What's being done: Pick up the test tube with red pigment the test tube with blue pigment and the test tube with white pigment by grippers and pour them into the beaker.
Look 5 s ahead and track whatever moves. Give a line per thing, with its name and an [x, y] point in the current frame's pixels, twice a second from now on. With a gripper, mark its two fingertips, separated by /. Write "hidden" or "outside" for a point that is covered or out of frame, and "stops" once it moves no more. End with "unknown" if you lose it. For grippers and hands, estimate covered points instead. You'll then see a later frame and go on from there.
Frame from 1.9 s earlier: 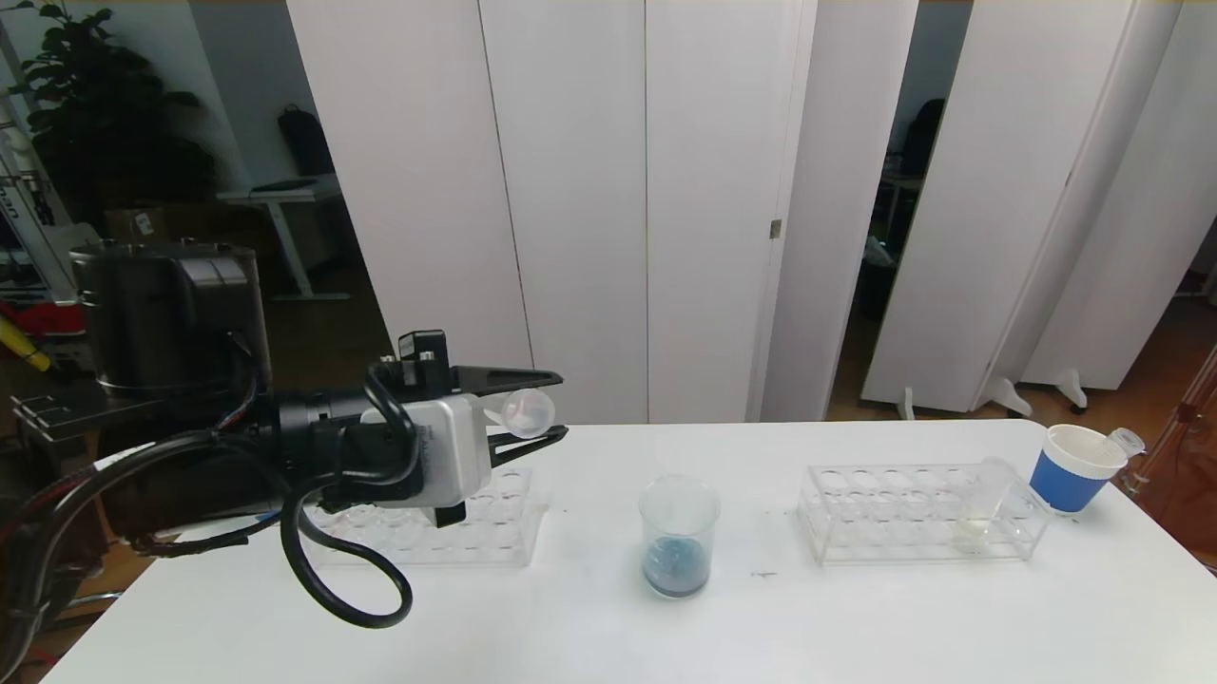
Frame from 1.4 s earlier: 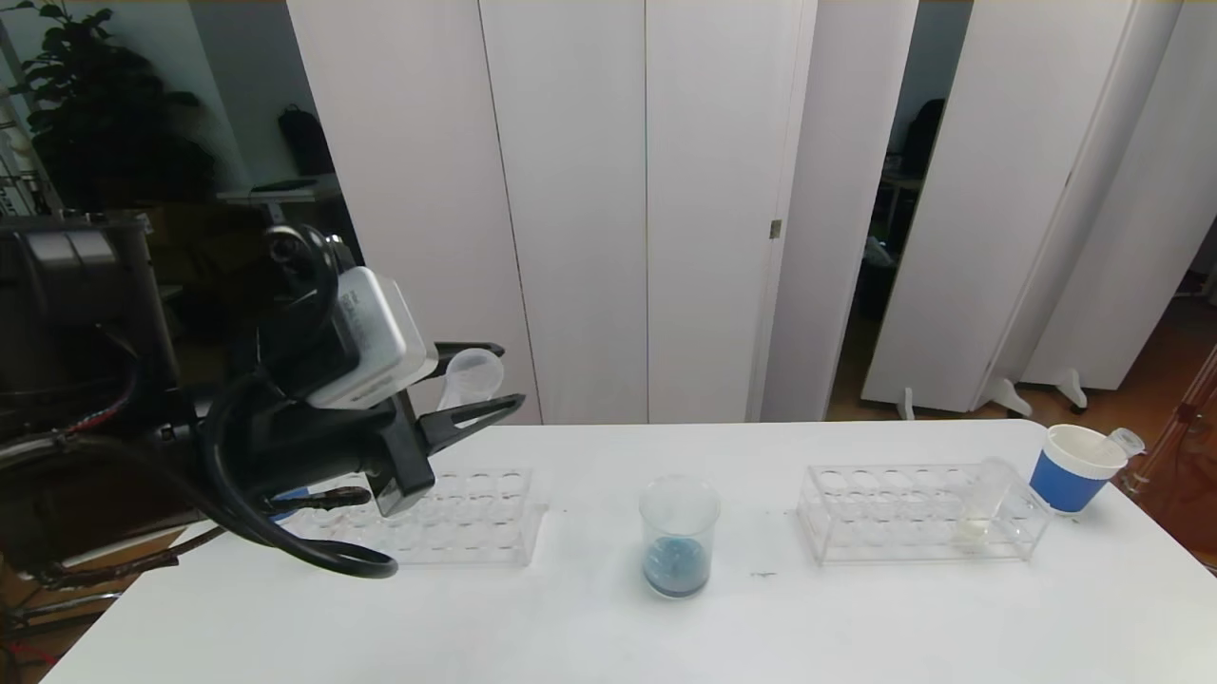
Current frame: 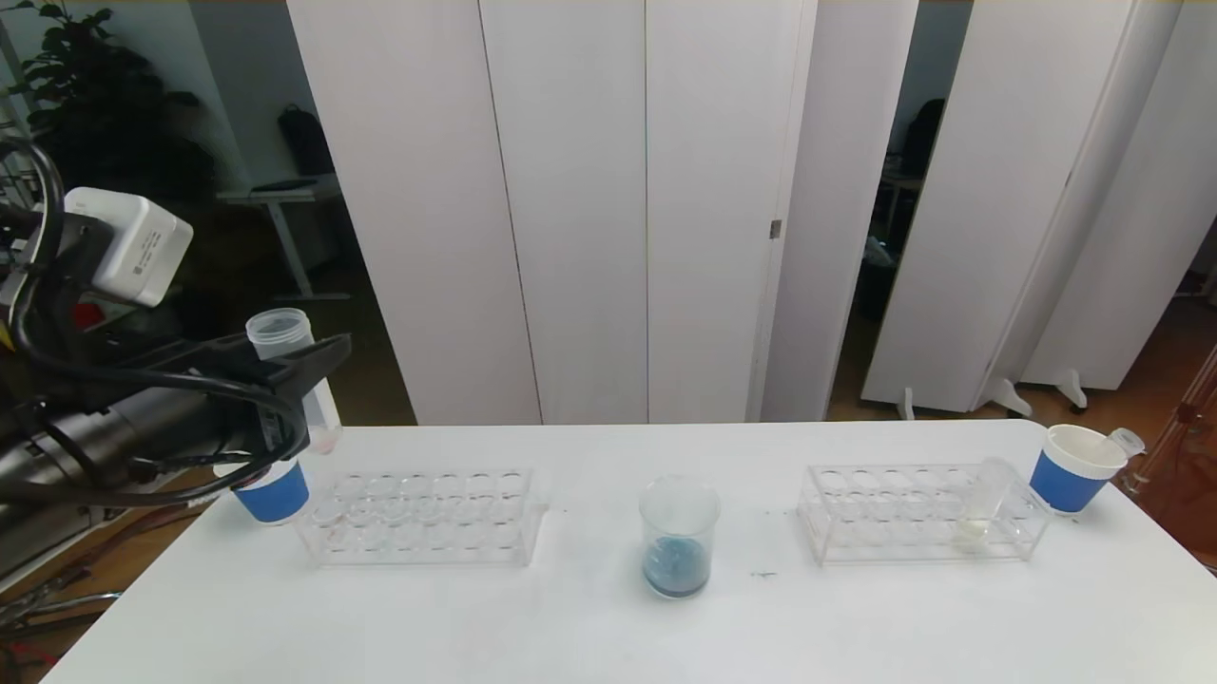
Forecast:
clear plastic test tube: [299, 376] [265, 362] [252, 327] [243, 341] [246, 386] [255, 423] [261, 446] [262, 457] [269, 462] stops
robot's left gripper: [298, 324]/[338, 332] [242, 329]/[282, 328] [225, 278]/[264, 274] [224, 298]/[260, 294] [224, 347]/[258, 343] [233, 384]/[266, 380] [235, 403]/[267, 399] [235, 408]/[267, 404] [194, 414]/[297, 401] [182, 388]/[290, 379] [149, 366]/[273, 368]

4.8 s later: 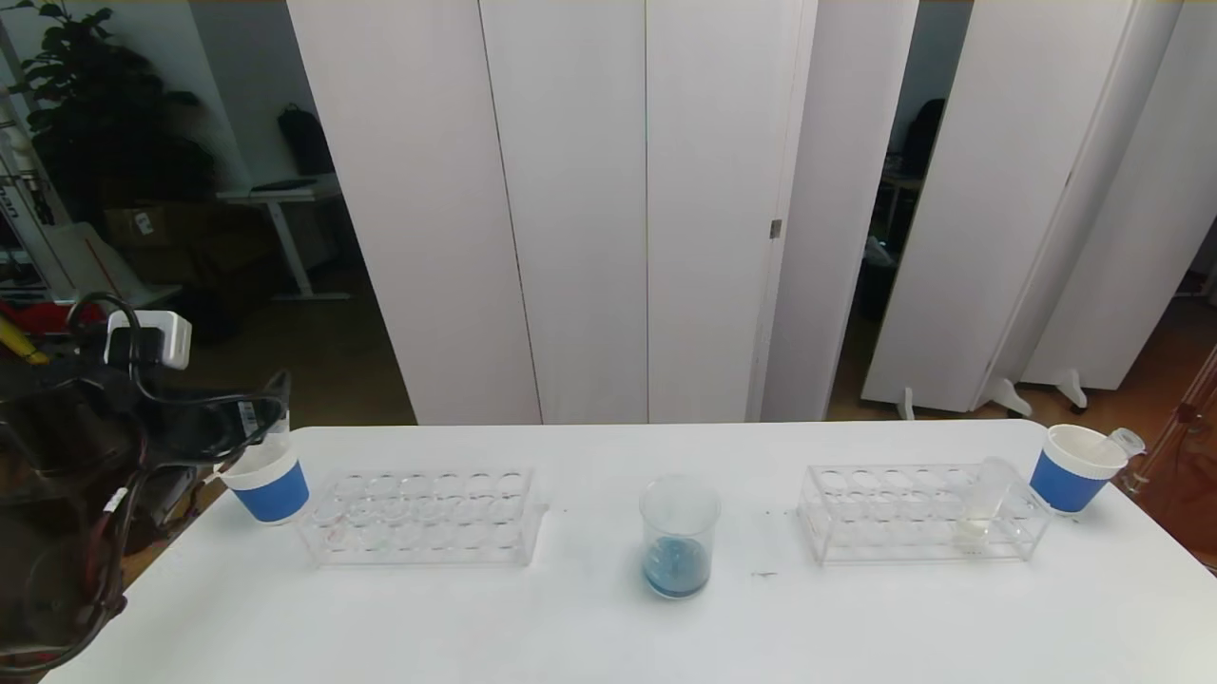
robot's left gripper: [166, 373]/[282, 371] [101, 358]/[244, 365] outside/[126, 407] outside outside outside outside outside stops

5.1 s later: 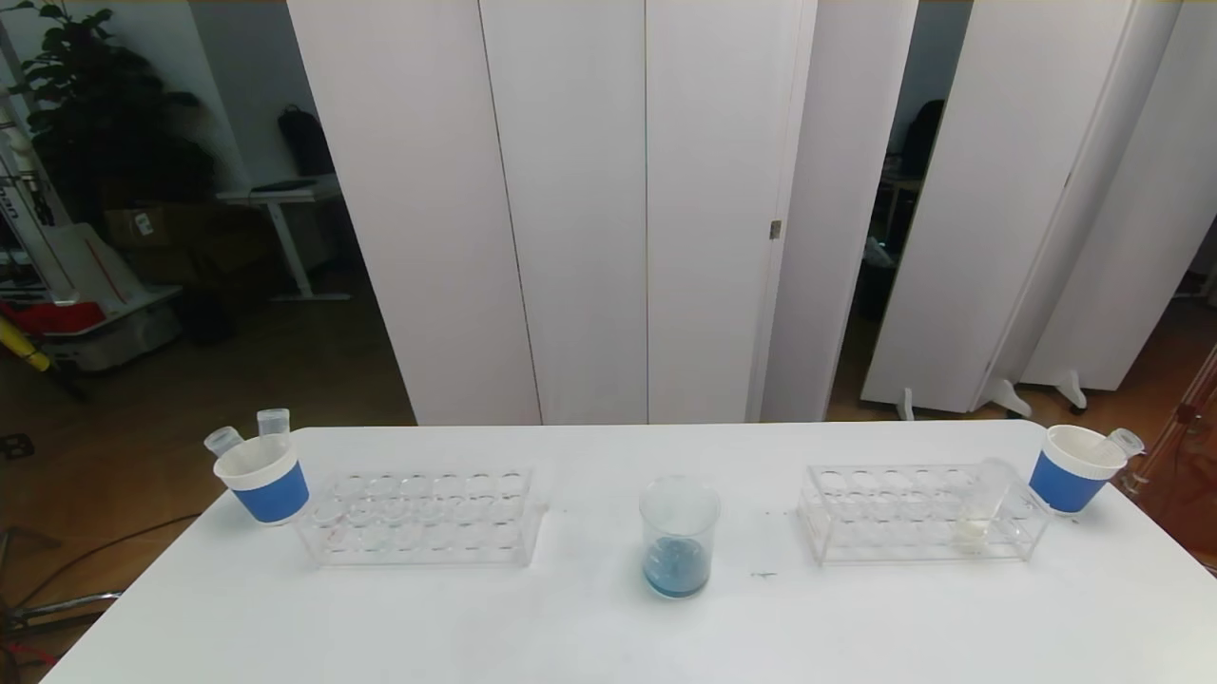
robot's right gripper: outside outside outside [1194, 408]/outside [1076, 462]/[1202, 469] [1048, 513]/[1167, 522] [1020, 512]/[1131, 518] [988, 486]/[1092, 484] [954, 485]/[1051, 479] [943, 482]/[1037, 477] [950, 480]/[1022, 476]

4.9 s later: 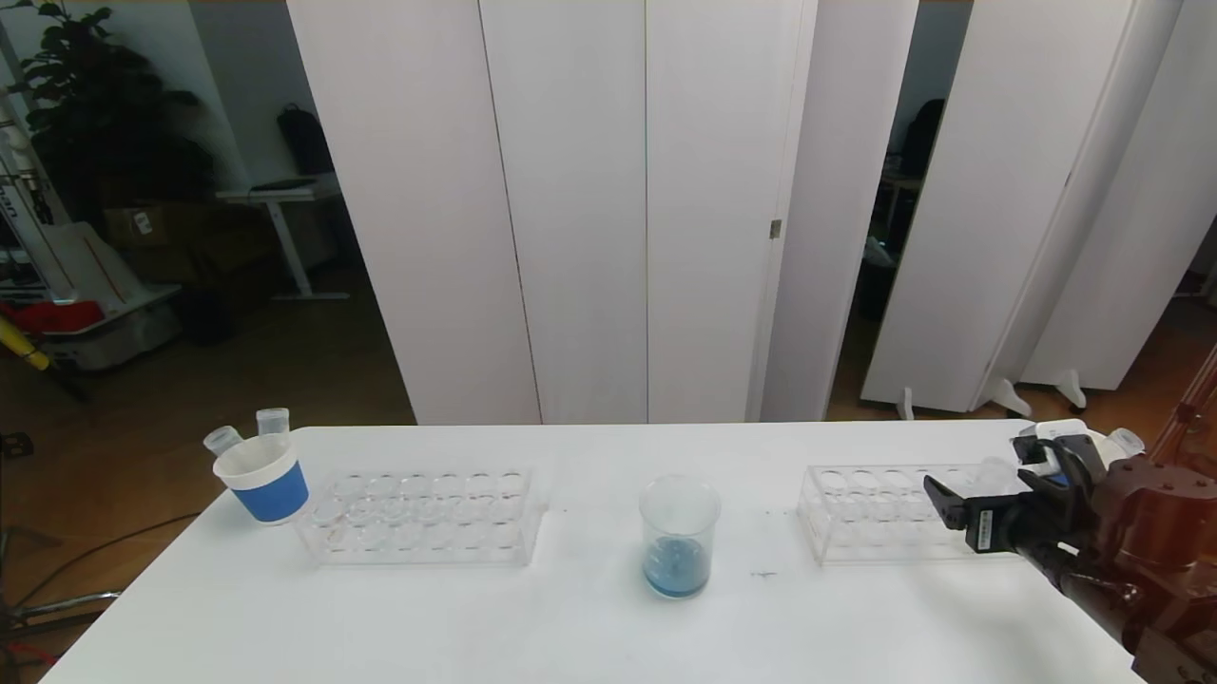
test tube with white pigment: [983, 503] [982, 502] [981, 501] [983, 500] [991, 477] [1000, 436] [970, 378] [938, 319] [905, 260] [850, 272] [794, 285]
robot's right gripper: [940, 483]/[1032, 478] [971, 474]/[1003, 474] [971, 473]/[999, 473] [972, 471]/[1000, 472] [982, 447]/[1010, 448] [992, 410]/[1021, 410] [1007, 330]/[1037, 330] [967, 263]/[994, 261] [890, 231]/[910, 226] [800, 251]/[819, 241] [760, 265]/[778, 250]

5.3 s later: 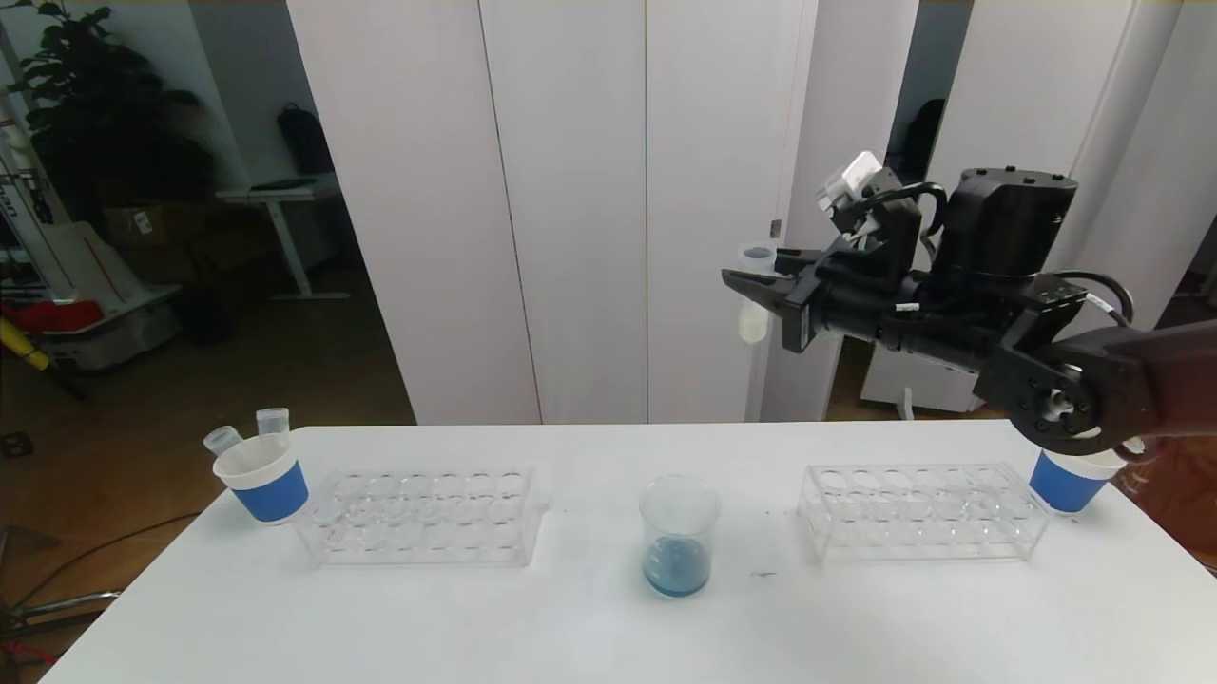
test tube with white pigment: [757, 293] [735, 326] [716, 357] [710, 370] [708, 378] [709, 386] [711, 386] [706, 386] [700, 379] [694, 374] [688, 371]
robot's right gripper: [734, 272]/[753, 256] [700, 308]/[718, 288] [695, 354]/[708, 327] [693, 378]/[702, 348] [693, 382]/[698, 351] [691, 392]/[694, 361] [693, 399]/[695, 369] [689, 396]/[691, 367] [683, 391]/[684, 363] [677, 387]/[678, 361] [673, 383]/[673, 357]

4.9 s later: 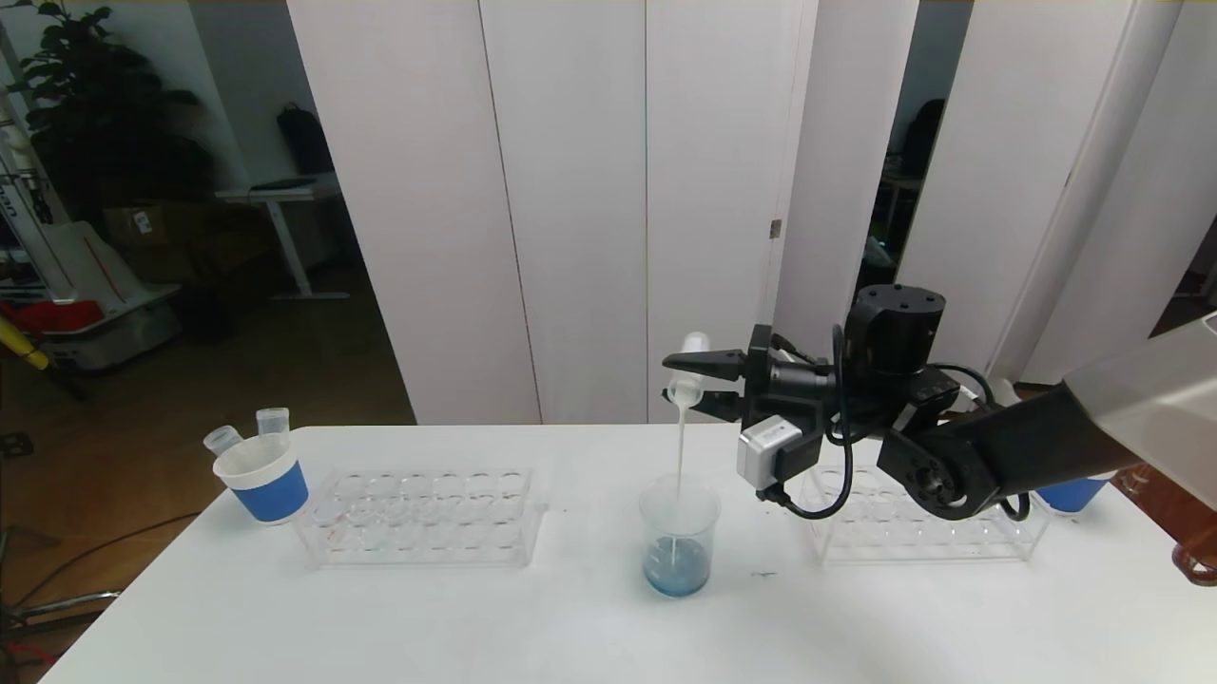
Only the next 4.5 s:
test tube with white pigment: [688, 371] [688, 369] [687, 361] [687, 354] [688, 349] [689, 344] [695, 334] [717, 318] [766, 322] [800, 330]
robot's right gripper: [673, 384]/[673, 358] [672, 382]/[672, 357] [669, 374]/[670, 348] [670, 367]/[670, 341] [671, 363]/[671, 337] [670, 359]/[671, 333] [674, 348]/[675, 320] [695, 327]/[699, 297] [744, 306]/[759, 278] [777, 300]/[801, 284]

